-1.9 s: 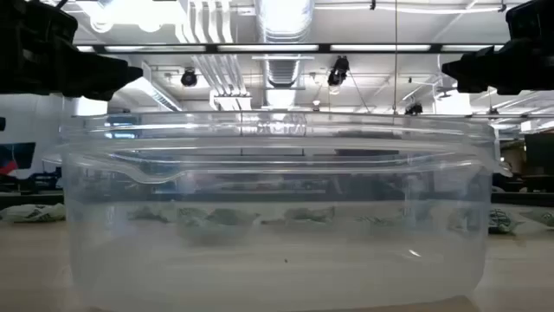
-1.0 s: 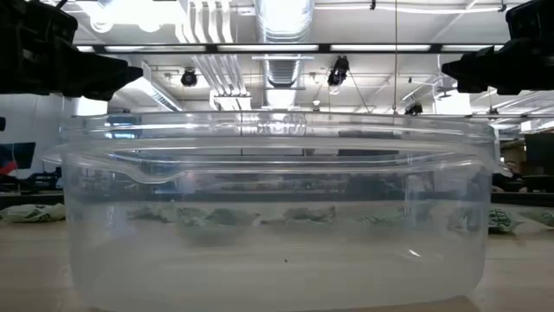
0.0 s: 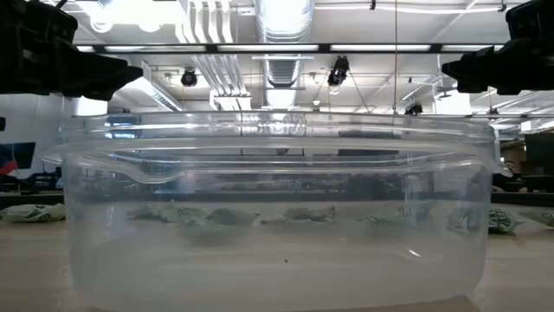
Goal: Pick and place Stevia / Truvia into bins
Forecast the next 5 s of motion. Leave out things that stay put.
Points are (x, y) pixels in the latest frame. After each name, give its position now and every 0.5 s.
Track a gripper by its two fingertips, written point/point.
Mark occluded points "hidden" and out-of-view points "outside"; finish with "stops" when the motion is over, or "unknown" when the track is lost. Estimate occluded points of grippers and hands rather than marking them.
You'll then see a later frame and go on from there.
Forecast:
green sweetener packet: (163, 211) (163, 211) (163, 211) (163, 211) (163, 211) (163, 211) (163, 211) (162, 209) (161, 208) (184, 184) (220, 48)
robot's left gripper: (139, 80)/(126, 76) (139, 80)/(126, 76) (139, 74)/(126, 71) (141, 70)/(128, 59) (152, 98)/(143, 91) (160, 142)/(162, 149) (158, 176)/(161, 183) (153, 194)/(156, 198) (153, 199)/(153, 199) (194, 151)/(194, 151) (225, 58)/(224, 58)
robot's right gripper: (447, 69)/(442, 70) (447, 69)/(442, 70) (446, 47)/(442, 52) (446, 45)/(442, 49) (448, 30)/(444, 34) (444, 34)/(440, 38) (436, 41)/(429, 47) (433, 42)/(419, 52) (432, 41)/(420, 50) stops

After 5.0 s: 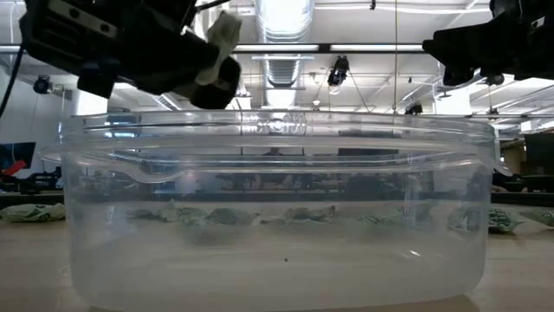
green sweetener packet: (220, 48) (242, 51) (258, 80) (268, 145) (277, 210) (281, 236) (281, 236) (281, 236) (281, 236) (282, 236) (291, 236)
green sweetener packet: (305, 215) (305, 215) (305, 215) (305, 215) (305, 215) (305, 215) (305, 215) (315, 192) (347, 81) (361, 119) (374, 243)
robot's left gripper: (225, 58)/(224, 58) (240, 59)/(240, 58) (271, 76)/(246, 63) (254, 121)/(232, 112) (196, 129)/(182, 125) (183, 136)/(170, 135) (186, 139)/(174, 139) (187, 139)/(175, 139) (190, 136)/(179, 135) (191, 135)/(180, 134) (187, 146)/(176, 146)
robot's right gripper: (430, 40)/(421, 46) (430, 39)/(421, 47) (430, 41)/(421, 48) (435, 76)/(422, 83) (382, 150)/(373, 151) (325, 197)/(318, 195) (320, 212)/(313, 208) (317, 202)/(317, 202) (359, 79)/(358, 79) (344, 21)/(343, 22) (356, 45)/(316, 65)

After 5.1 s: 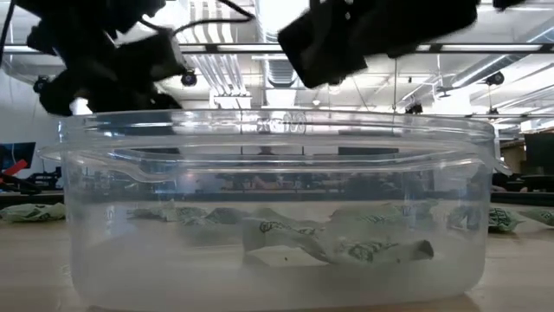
green sweetener packet: (294, 236) (294, 236) (294, 236) (294, 236) (294, 236) (294, 236) (298, 235) (310, 234) stops
green sweetener packet: (379, 250) (379, 250) (379, 250) (379, 250) (379, 250) (379, 250) (376, 248) (368, 242) stops
green sweetener packet: (150, 214) (142, 213) (137, 213) (133, 213) (155, 174) (193, 109) (238, 100) (283, 232) stops
green sweetener packet: (415, 211) (415, 211) (415, 211) (415, 211) (415, 211) (415, 211) (415, 211) (415, 211) (415, 211) (410, 185) (400, 121)
robot's left gripper: (182, 163)/(170, 166) (173, 195)/(164, 202) (147, 198)/(137, 203) (138, 203)/(137, 203) (182, 151)/(182, 151) (193, 27)/(193, 27) (264, 60)/(243, 47) (250, 115)/(234, 95) (232, 110)/(218, 90) (205, 143)/(192, 128) (186, 156)/(174, 146)
robot's right gripper: (353, 62)/(316, 79) (365, 128)/(335, 134) (366, 138)/(342, 142) (362, 146)/(345, 147) (367, 152)/(361, 149) (374, 152)/(369, 150) (386, 158)/(378, 155) (416, 195)/(406, 192) (409, 217)/(400, 212) (406, 215)/(406, 215) (384, 125)/(384, 125)

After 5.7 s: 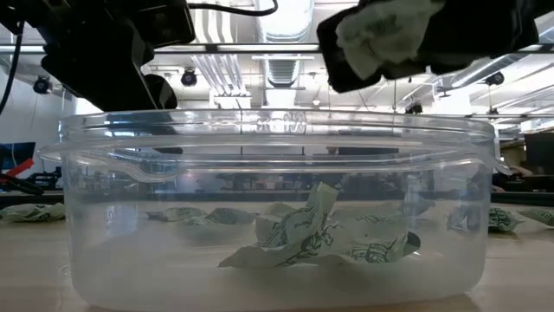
green sweetener packet: (386, 31) (407, 225) stops
green sweetener packet: (178, 215) (178, 215) (178, 215) (177, 214) (177, 214) (196, 205) (179, 9) (200, 124) (221, 239) stops
green sweetener packet: (461, 218) (461, 218) (461, 218) (461, 218) (461, 218) (461, 218) (461, 218) (461, 218) (461, 218) (454, 217) (446, 212)
robot's left gripper: (179, 151)/(169, 142) (178, 152)/(168, 144) (182, 183)/(181, 189) (181, 201)/(181, 209) (179, 207)/(179, 207) (226, 121)/(226, 121) outside (225, 52)/(216, 44) (234, 86)/(206, 62) (218, 131)/(206, 124) (200, 136)/(194, 134)
robot's right gripper: (367, 42)/(367, 42) (377, 52)/(343, 64) (370, 96)/(346, 100) (380, 96)/(358, 99) (381, 98)/(360, 102) (396, 123)/(375, 124) (399, 138)/(382, 138) (398, 156)/(385, 154) (428, 189)/(408, 185) (430, 216)/(406, 209) (416, 217)/(408, 213)

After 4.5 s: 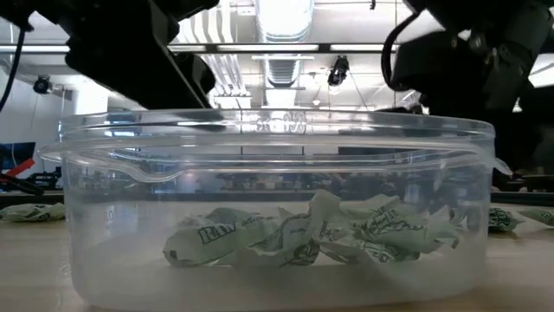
green sweetener packet: (406, 224) (406, 224) (406, 224) (406, 224) (406, 224) (406, 224) (404, 224) (394, 223) stops
green sweetener packet: (454, 217) (446, 212) (417, 148) (379, 65) (367, 29) (360, 30) (356, 67) (382, 185) stops
green sweetener packet: (210, 220) (210, 220) (210, 220) (210, 220) (210, 220) (210, 220) (210, 220) (210, 220) (210, 220) (210, 214) (220, 160)
robot's left gripper: (218, 131)/(206, 124) (200, 136)/(194, 134) (168, 161)/(167, 165) (174, 166)/(174, 171) (179, 165)/(179, 169) (180, 165)/(181, 168) (181, 164)/(182, 167) (209, 153)/(211, 156) (210, 206)/(209, 213) (206, 214)/(206, 214) (225, 164)/(225, 164)
robot's right gripper: (430, 216)/(406, 209) (416, 217)/(408, 213) (391, 176)/(391, 176) (409, 64)/(409, 64) (395, 9)/(395, 9) (375, 17)/(375, 17) (381, 28)/(372, 31) (399, 79)/(362, 85) (418, 96)/(391, 100) (418, 100)/(395, 103) (402, 156)/(392, 152)

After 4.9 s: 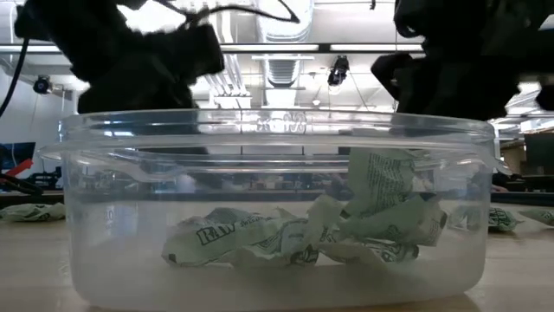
green sweetener packet: (213, 187) (237, 68) (202, 70) (210, 80) (180, 247) stops
green sweetener packet: (492, 220) (492, 220) (492, 220) (492, 220) (492, 220) (489, 219) (483, 218) (480, 218) (477, 218) stops
robot's left gripper: (220, 177)/(220, 177) (223, 11)/(223, 11) (191, 63)/(191, 63) (217, 76)/(207, 68) (230, 90)/(198, 62) (230, 92)/(198, 64) (232, 87)/(200, 58) (232, 85)/(200, 56) (232, 85)/(200, 56) (247, 66)/(232, 47) (245, 69)/(231, 51)
robot's right gripper: (403, 151)/(391, 148) (403, 164)/(395, 160) (402, 165)/(395, 162) (410, 170)/(399, 166) (461, 184)/(443, 182) (480, 203)/(461, 201) (463, 207)/(451, 205) (450, 205)/(450, 205) (428, 190)/(428, 190) (424, 168)/(424, 168) (446, 200)/(425, 197)

